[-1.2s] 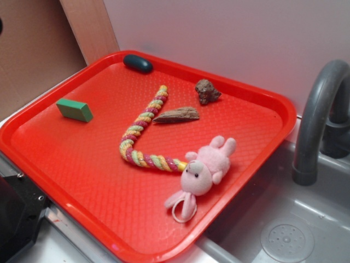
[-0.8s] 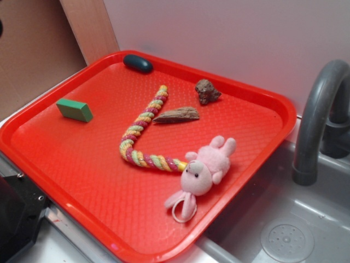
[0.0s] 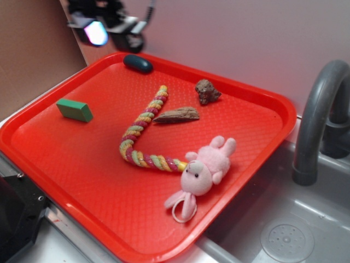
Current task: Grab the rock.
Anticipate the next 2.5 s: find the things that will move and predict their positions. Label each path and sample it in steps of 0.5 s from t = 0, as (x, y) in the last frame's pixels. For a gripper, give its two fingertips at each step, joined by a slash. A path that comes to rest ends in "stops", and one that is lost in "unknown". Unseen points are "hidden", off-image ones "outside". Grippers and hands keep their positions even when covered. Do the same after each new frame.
brown rock: (207, 92) (208, 92) (209, 91) (211, 91) (185, 83) (110, 41)
brown piece of wood: (178, 115) (178, 115) (178, 114) (178, 113) (173, 116) (167, 118)
black robot gripper: (90, 44)/(127, 50) (173, 72)/(207, 85) (183, 78)/(217, 93) (193, 85)/(228, 101) (171, 79)/(201, 96) (94, 41)/(128, 52)

